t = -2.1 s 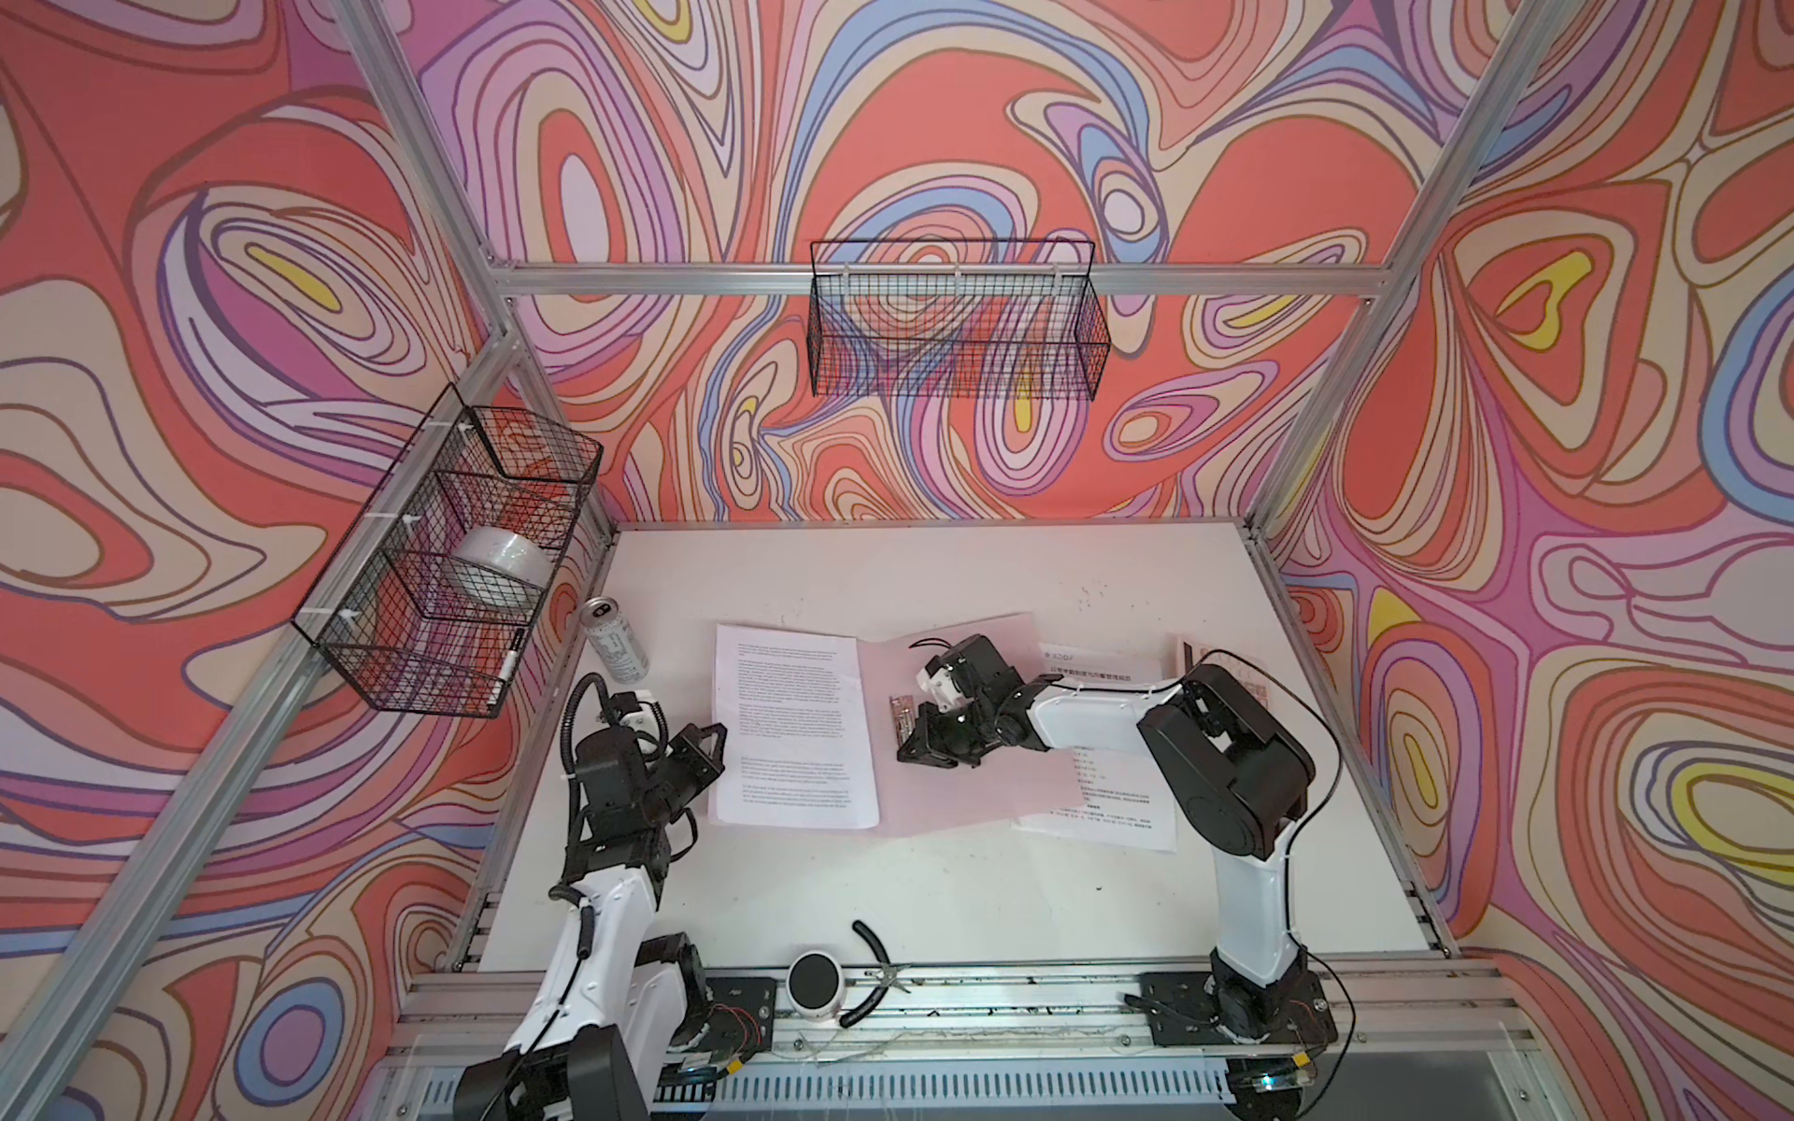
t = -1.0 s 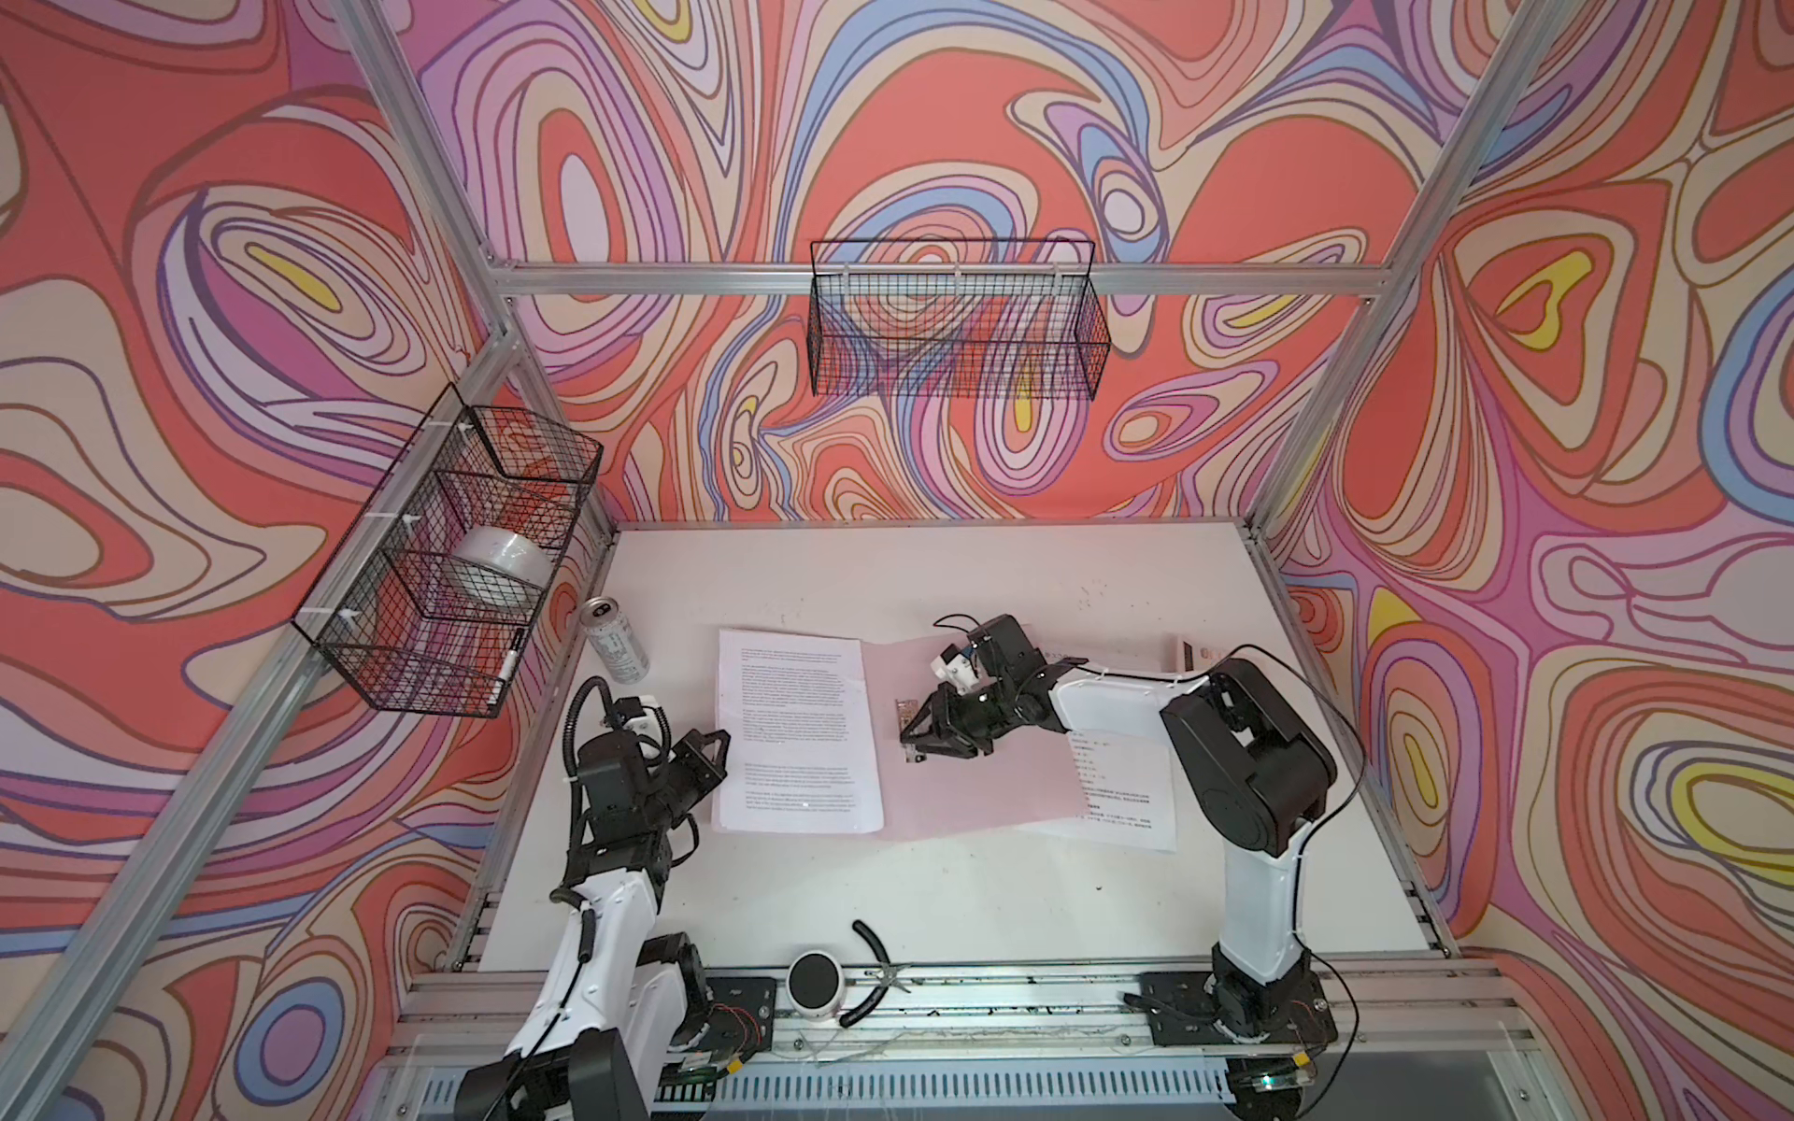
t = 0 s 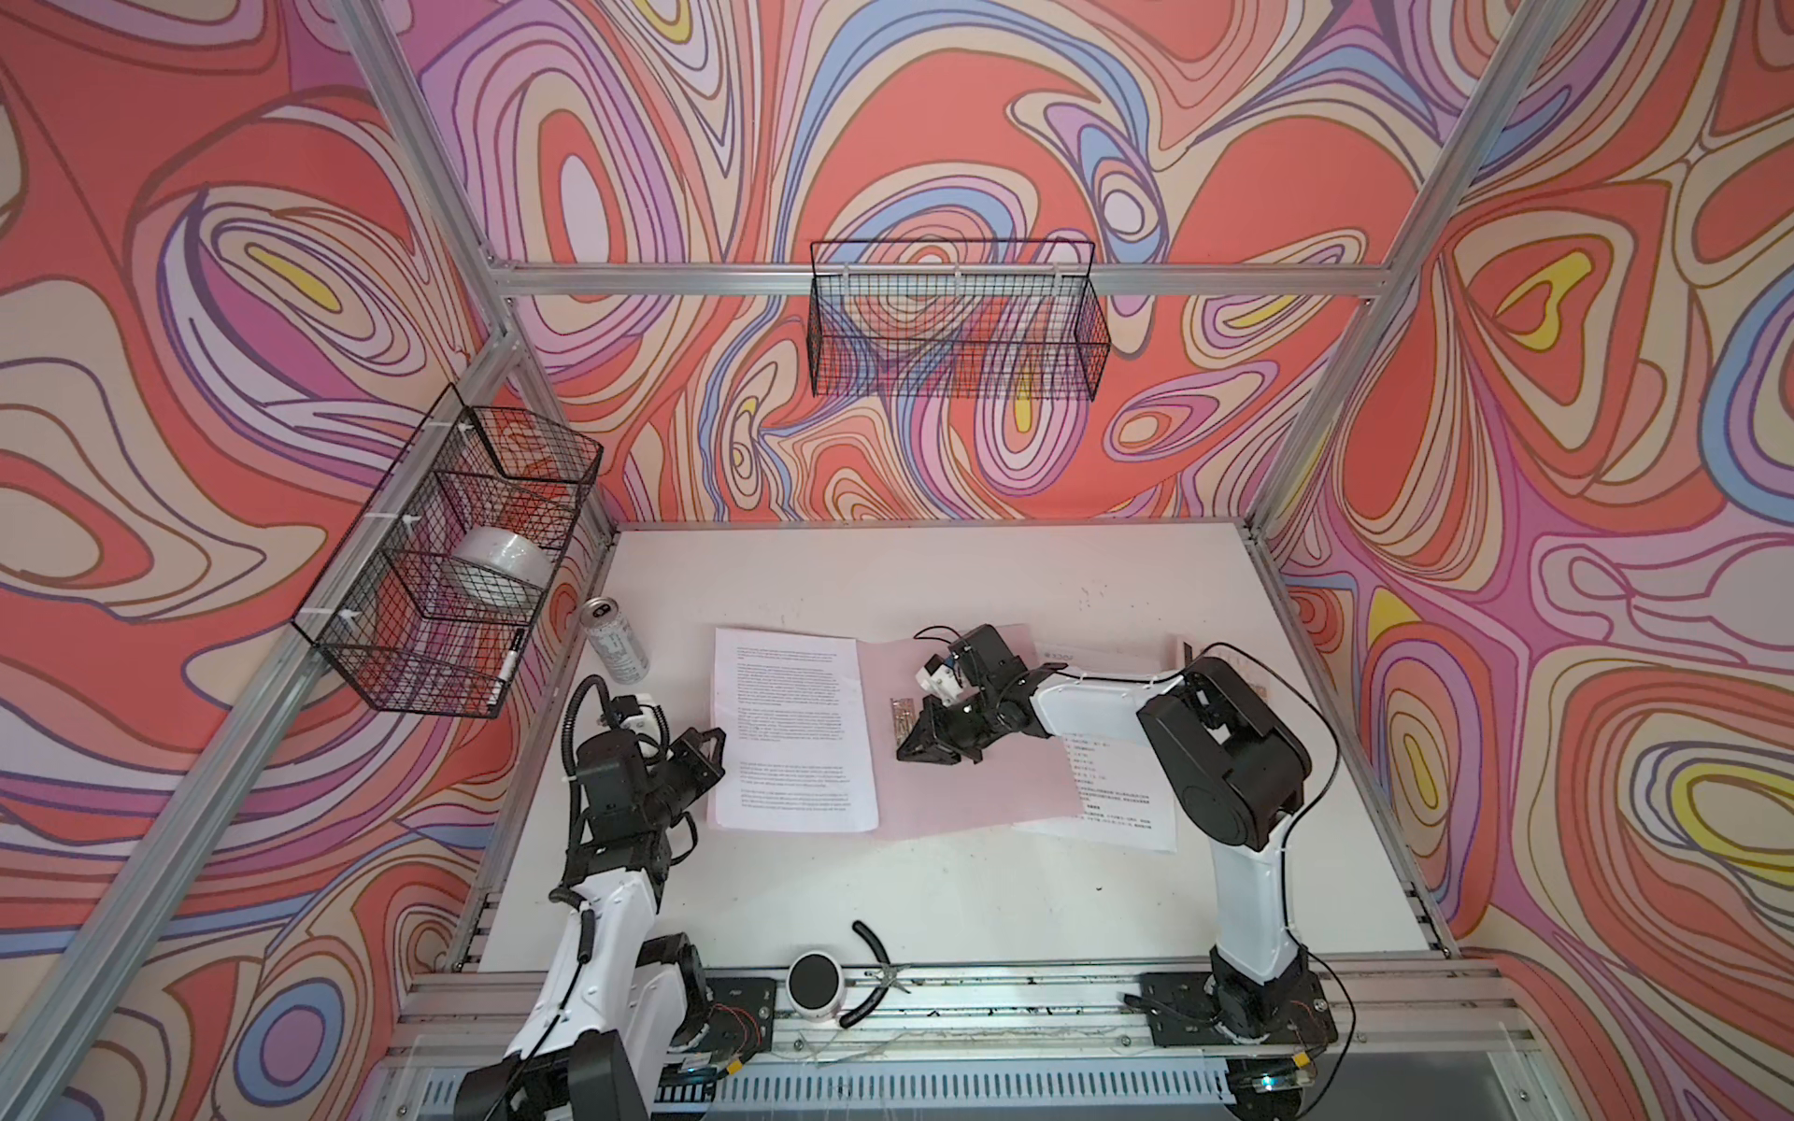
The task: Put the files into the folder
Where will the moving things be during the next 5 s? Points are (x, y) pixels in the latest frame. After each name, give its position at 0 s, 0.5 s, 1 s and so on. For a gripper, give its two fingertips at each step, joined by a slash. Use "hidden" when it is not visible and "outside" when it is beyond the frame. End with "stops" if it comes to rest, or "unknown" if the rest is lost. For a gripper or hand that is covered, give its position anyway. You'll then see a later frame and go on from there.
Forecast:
pink folder: (889, 731) (886, 729) (874, 719) (869, 713) (869, 712) (869, 712) (859, 712) (843, 713) stops
robot's left gripper: (718, 735)/(719, 734) (714, 734)/(715, 733) (696, 707)/(708, 698) (670, 676)/(728, 644) (894, 565)/(952, 558) (978, 579)/(1030, 574) (959, 626)/(1010, 621) (982, 595)/(1031, 591) (1000, 636)/(1035, 634) (1020, 637)/(1041, 635) (1032, 647)/(1039, 646)
robot's right gripper: (899, 754)/(900, 755) (872, 680)/(872, 680) (928, 674)/(945, 681) (993, 705)/(1013, 709) (1020, 665)/(1041, 670) (1030, 695)/(1053, 701) (1001, 703)/(1019, 708) (1061, 649)/(1088, 661) (1087, 643)/(1112, 656) stops

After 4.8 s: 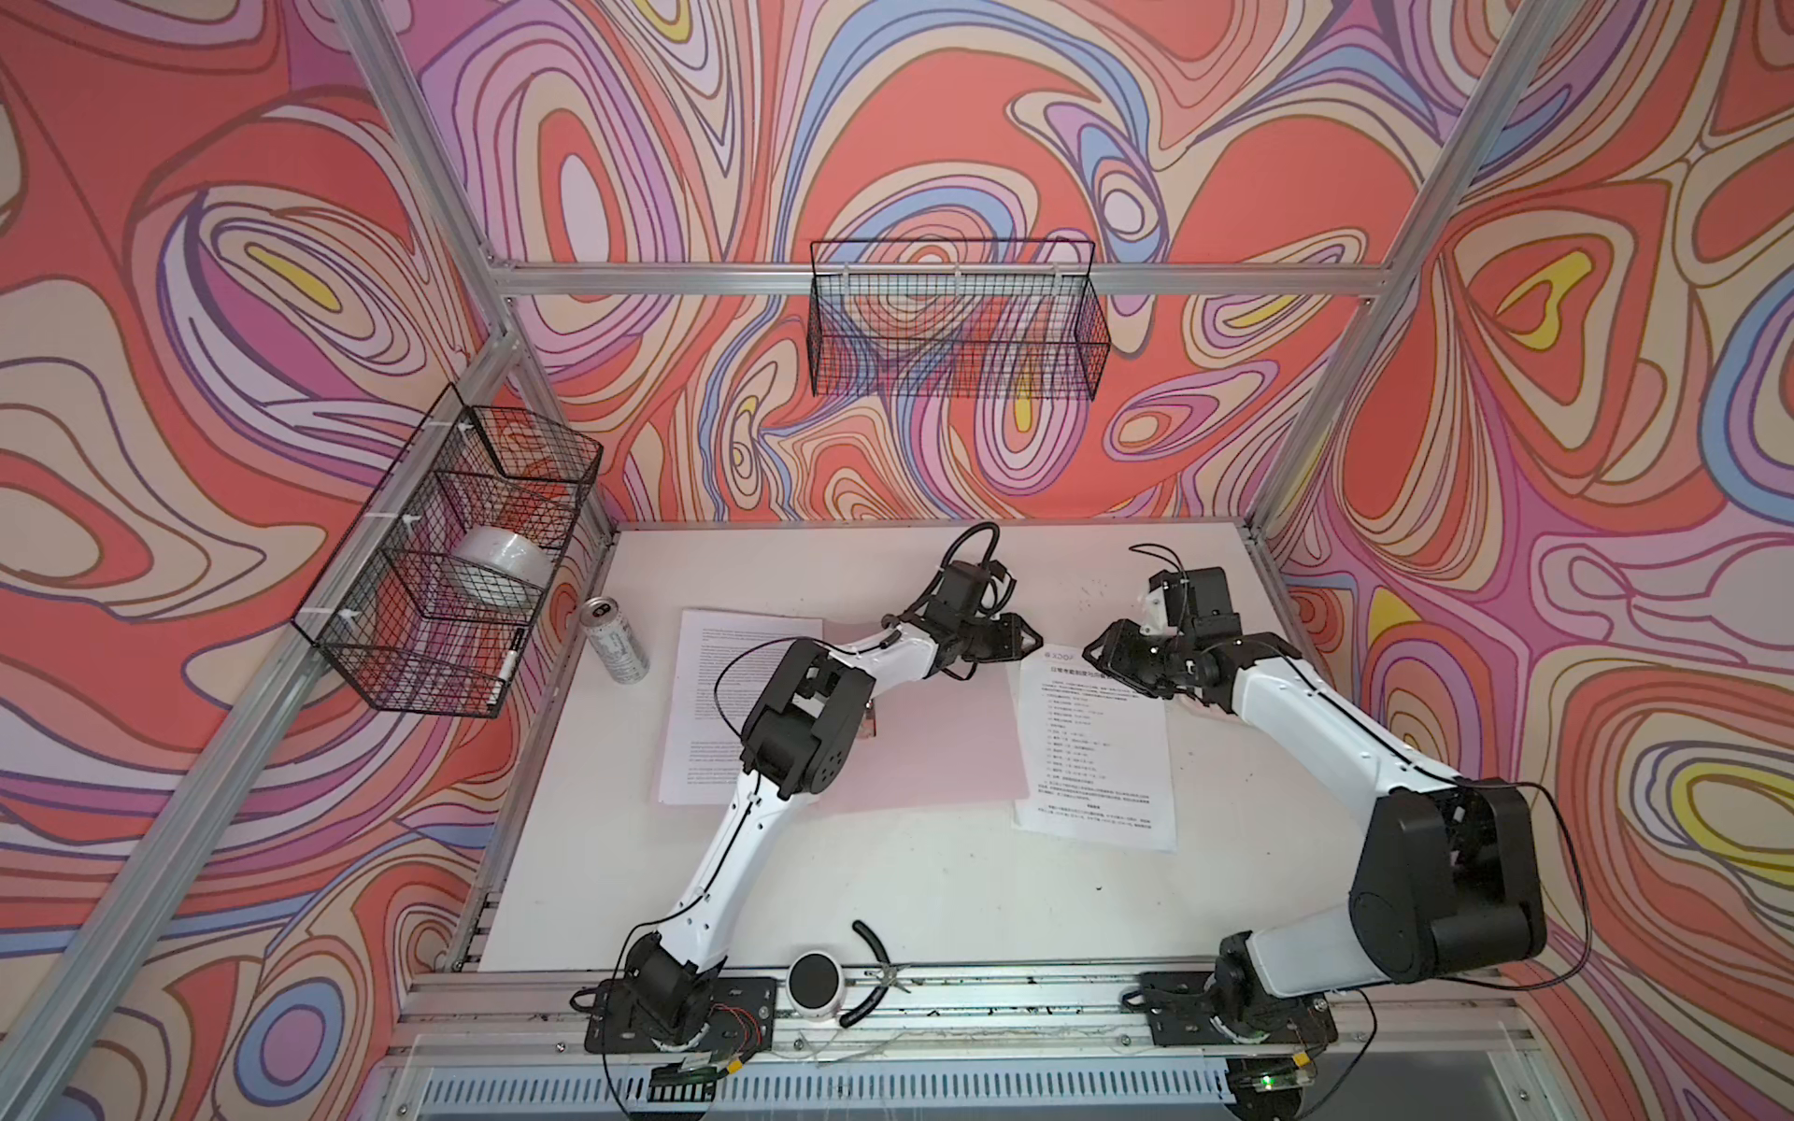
white printed sheet with bold heading: (1093, 745) (1100, 751) (1103, 753) (1070, 725) (1025, 713) (979, 701) (951, 704) (947, 706) stops
robot's left gripper: (1029, 644)/(1044, 643) (1042, 654)/(1043, 654) (1128, 662)/(1130, 662) (1028, 580)/(1030, 580) (935, 593)/(937, 593) (904, 592)/(905, 592) (884, 619)/(885, 619) (874, 625)/(875, 625) stops
robot's right gripper: (1084, 653)/(1107, 665) (1086, 648)/(1109, 660) (1112, 616)/(1136, 628) (1113, 591)/(1136, 603) (1068, 629)/(1089, 641) (1045, 684)/(1069, 696) (1029, 702)/(1054, 714) (1005, 718)/(1029, 727) (996, 718)/(1020, 726) stops

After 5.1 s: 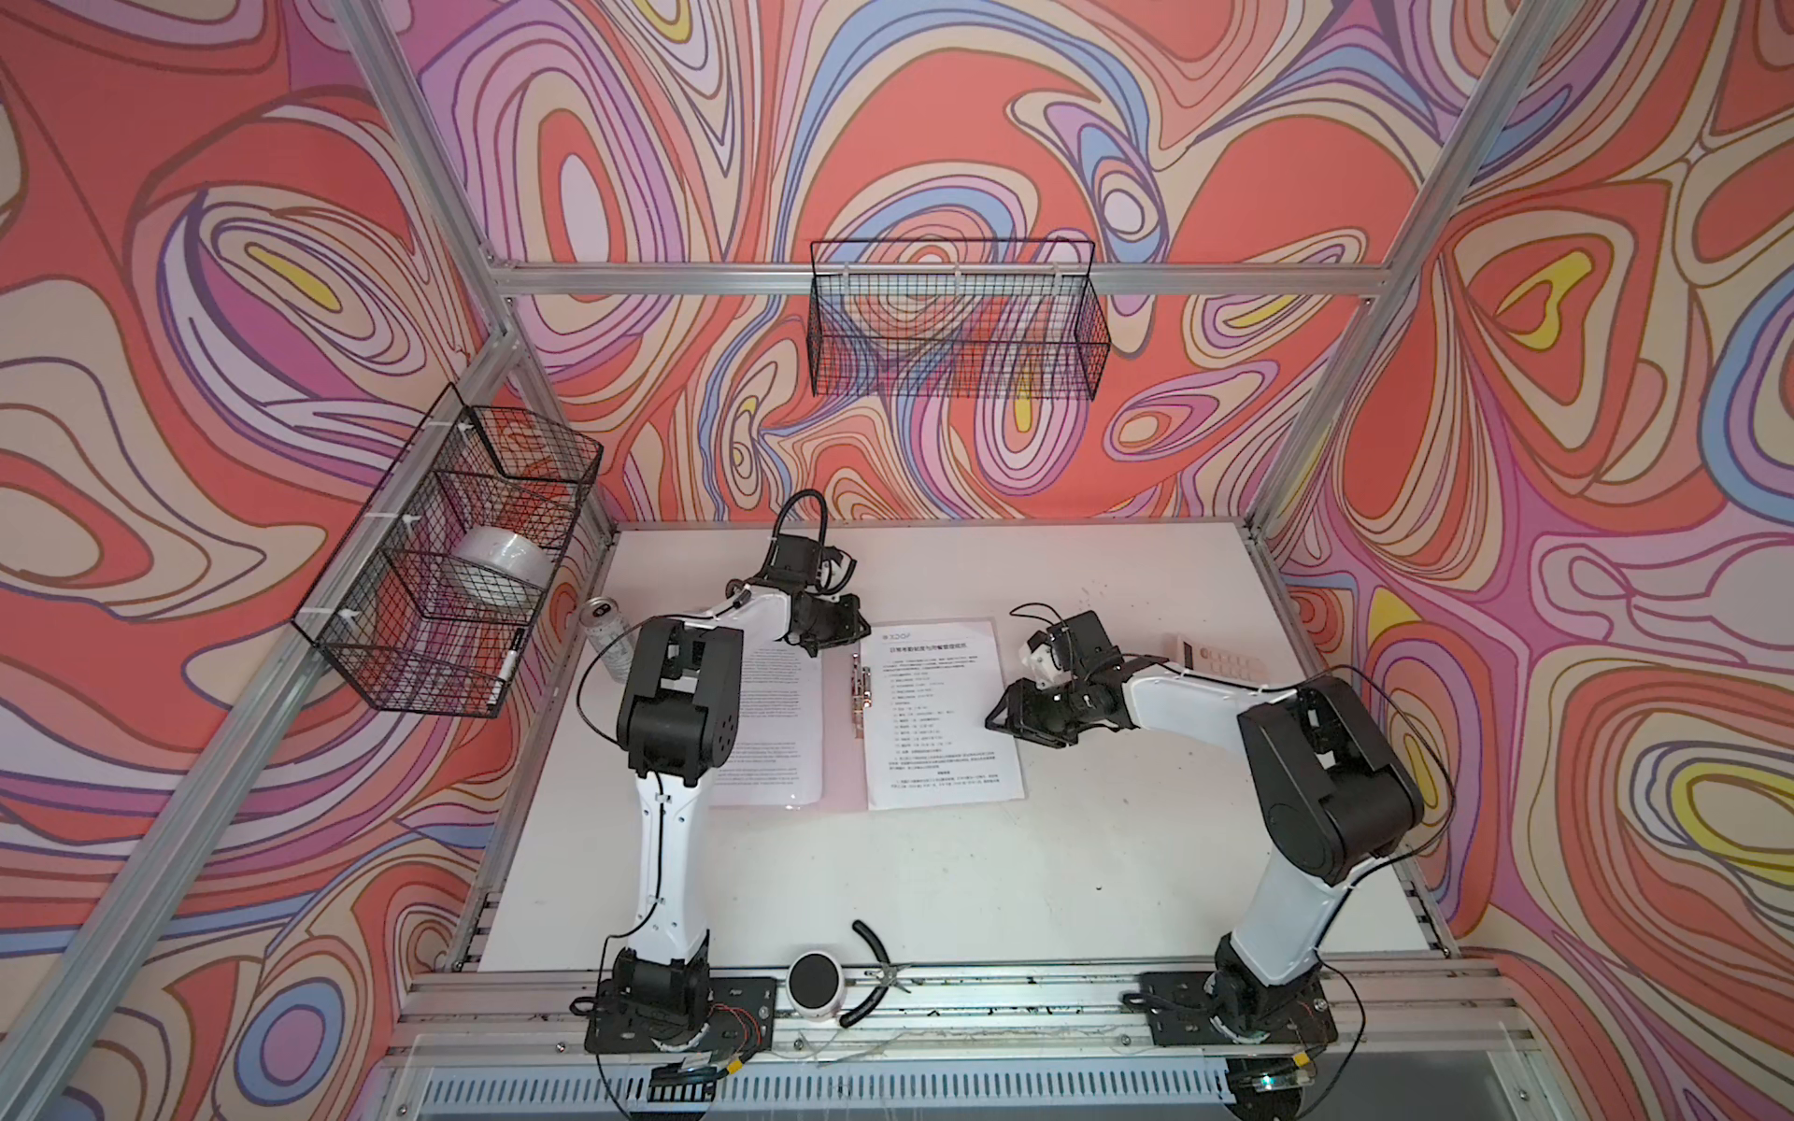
robot's left gripper: (863, 631)/(870, 630) (826, 589)/(860, 582) (791, 692)/(819, 685) (770, 752)/(789, 745) (777, 771)/(780, 770) (778, 792)/(781, 790) stops
robot's right gripper: (987, 724)/(1010, 732) (981, 680)/(1005, 688) (903, 586)/(921, 591) (842, 622)/(859, 624) (844, 637)/(860, 639) (844, 648)/(861, 649) (842, 654)/(859, 655) (834, 649)/(850, 650) (819, 661)/(833, 661) (845, 654)/(856, 657) (866, 682)/(874, 688)

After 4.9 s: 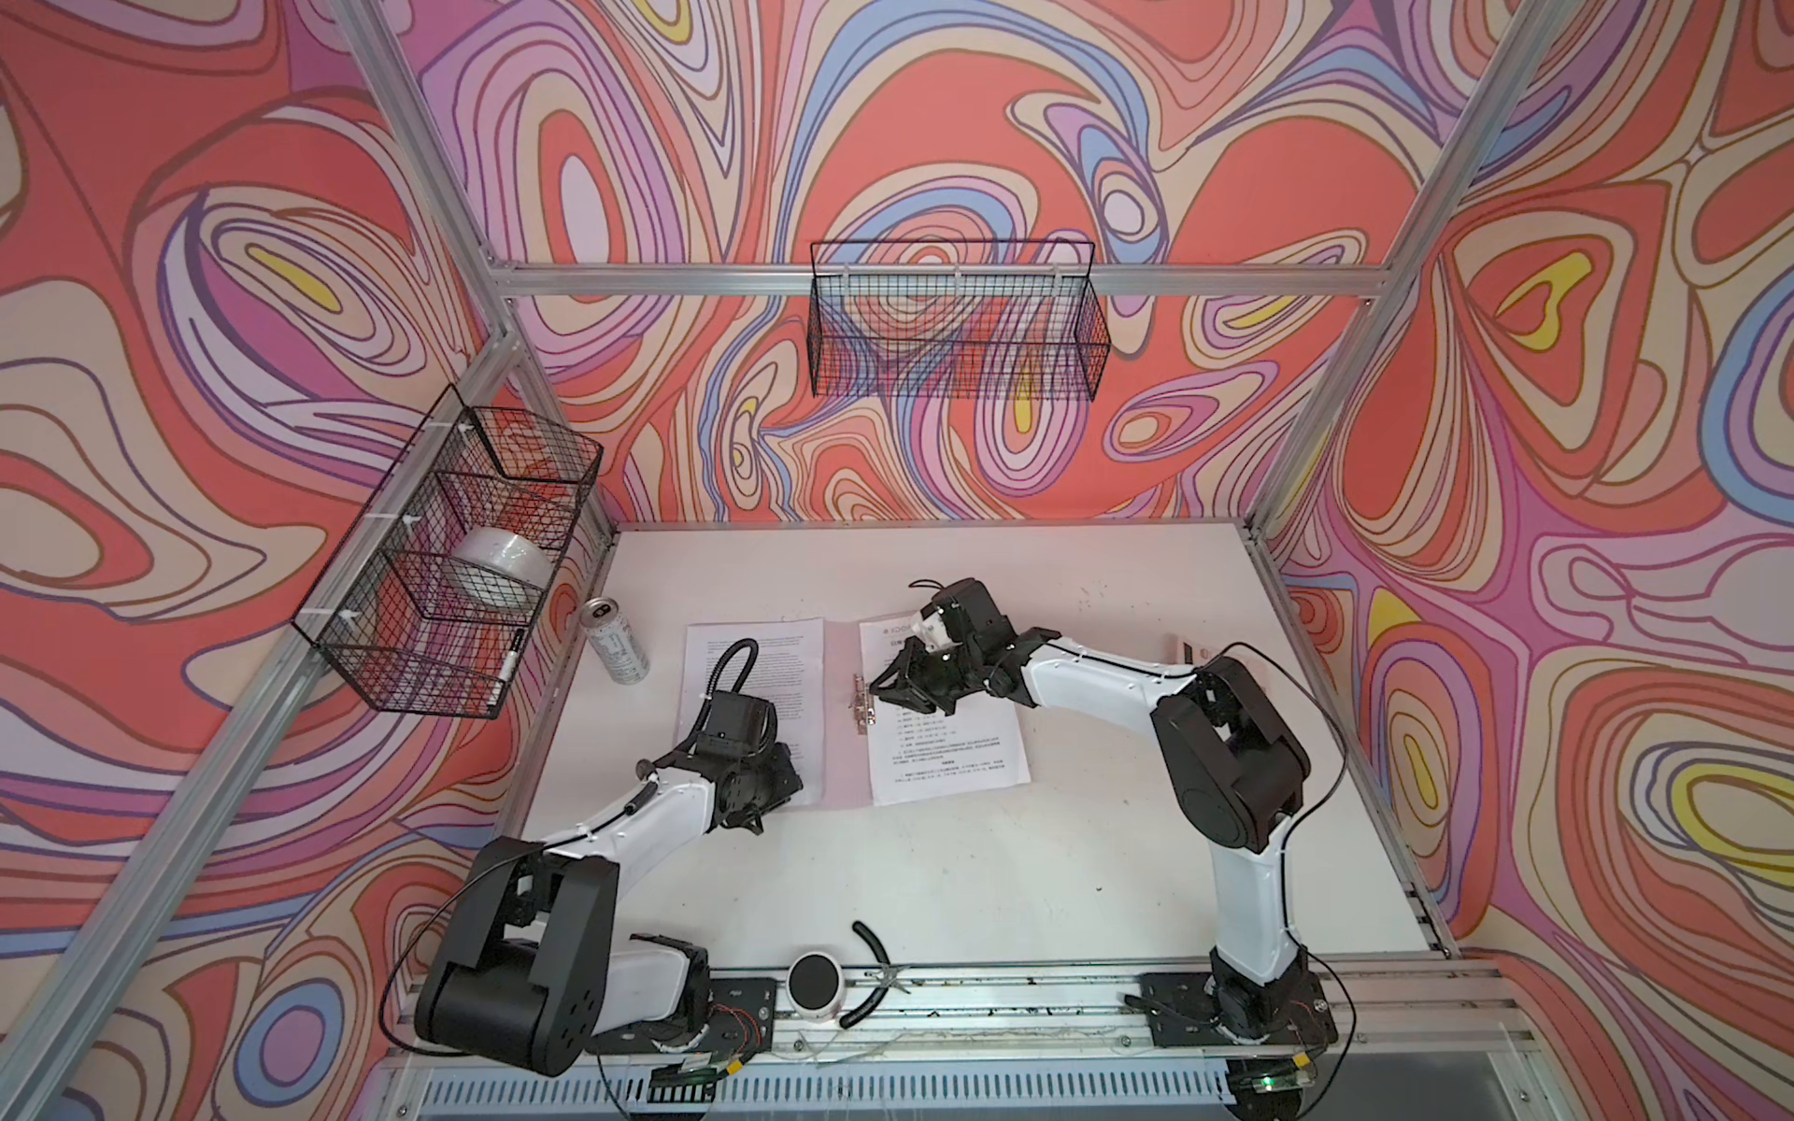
robot's left gripper: (785, 786)/(787, 785) (787, 786)/(788, 785) (788, 785)/(789, 784) (788, 785)/(789, 784) (788, 785)/(789, 784) (789, 785)/(790, 784) (789, 785)/(791, 784) (792, 783)/(793, 782) (788, 780)/(797, 775) (762, 686)/(794, 671) (733, 685)/(766, 670)
robot's right gripper: (871, 687)/(879, 694) (857, 686)/(863, 693) (852, 692)/(858, 699) (852, 703)/(854, 705) (856, 711)/(856, 712) (866, 729)/(867, 729) (871, 731)/(871, 731) (869, 733)/(869, 733) (871, 733)/(877, 738) (1015, 668)/(1039, 689) (1016, 734)/(1043, 759)

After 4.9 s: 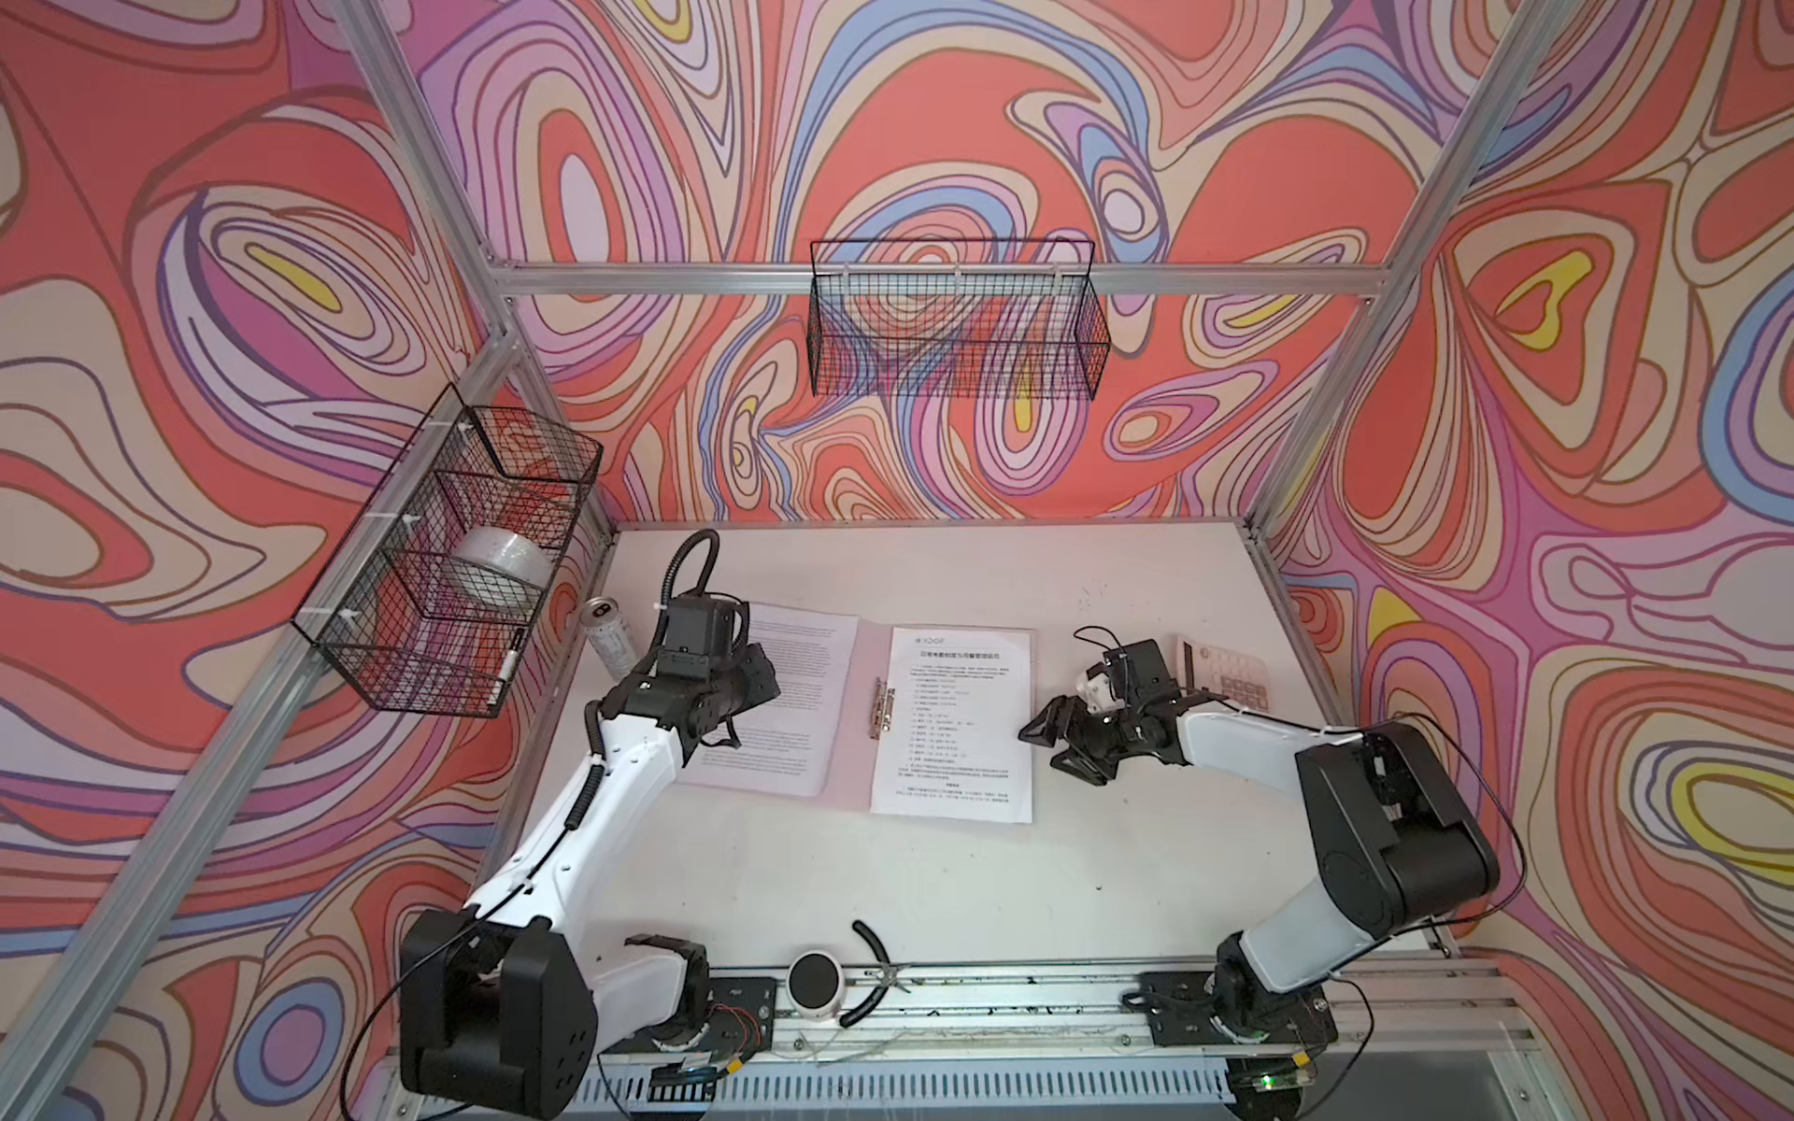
pink folder: (861, 715) (858, 712) (881, 707) (886, 706) (884, 706) (890, 698) (911, 693) (940, 696) (962, 702) stops
robot's left gripper: (735, 683)/(770, 668) (713, 686)/(746, 666) (695, 688)/(733, 664) (682, 712)/(722, 677) (723, 697)/(753, 659) (757, 659)/(789, 627) (802, 651)/(838, 621) (917, 641)/(959, 621) (963, 674)/(1003, 657) (975, 714)/(1015, 699) (951, 660)/(1007, 655)
robot's right gripper: (1020, 736)/(1050, 762) (1010, 745)/(1012, 748) (1038, 726)/(1038, 726) (1040, 727)/(1040, 727) (1036, 726)/(1036, 726) (1034, 727)/(1035, 727) (1031, 726)/(1034, 728) (1025, 721)/(1039, 730) (1068, 728)/(1086, 741) (1082, 727)/(1103, 741) (1095, 694)/(1116, 707)

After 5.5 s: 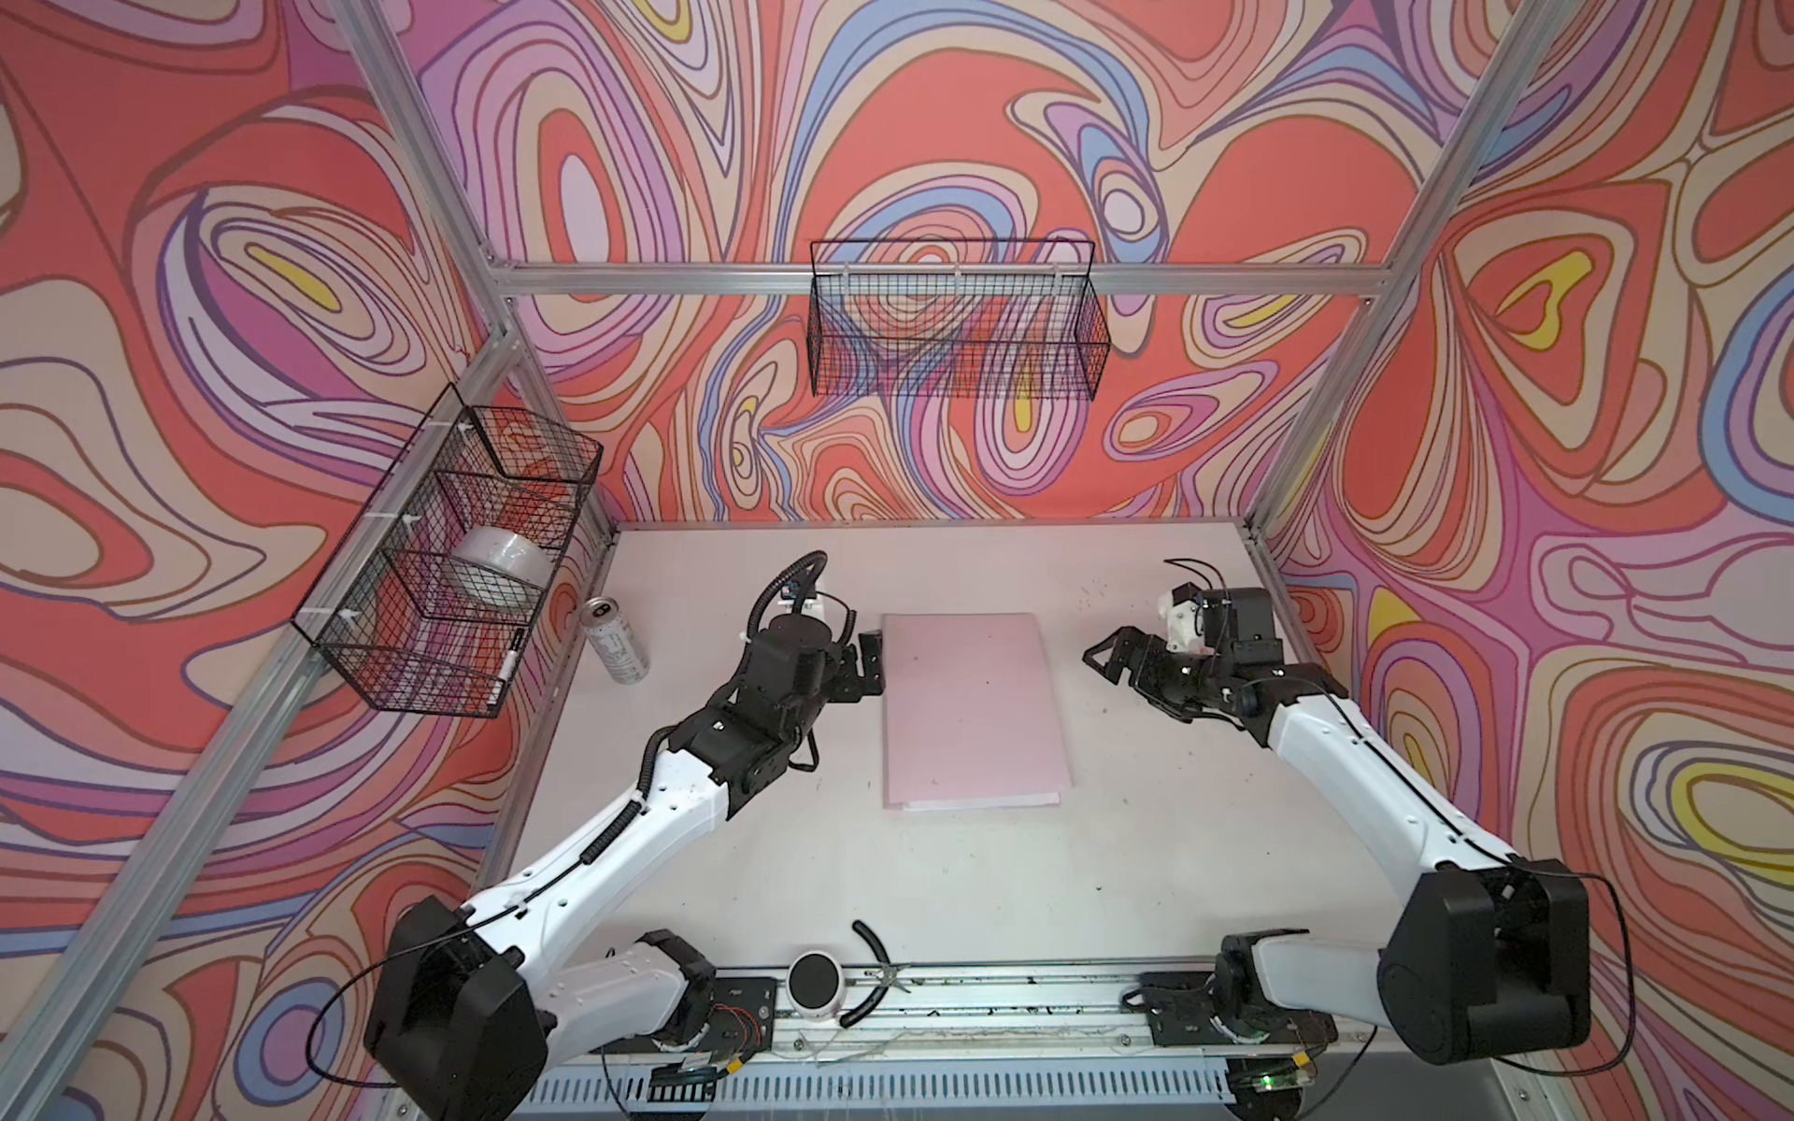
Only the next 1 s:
robot's left gripper: (805, 636)/(879, 634) (639, 706)/(714, 683) (654, 703)/(724, 685)
robot's right gripper: (1086, 656)/(1134, 684) (1061, 635)/(1120, 648) (1122, 628)/(1191, 638)

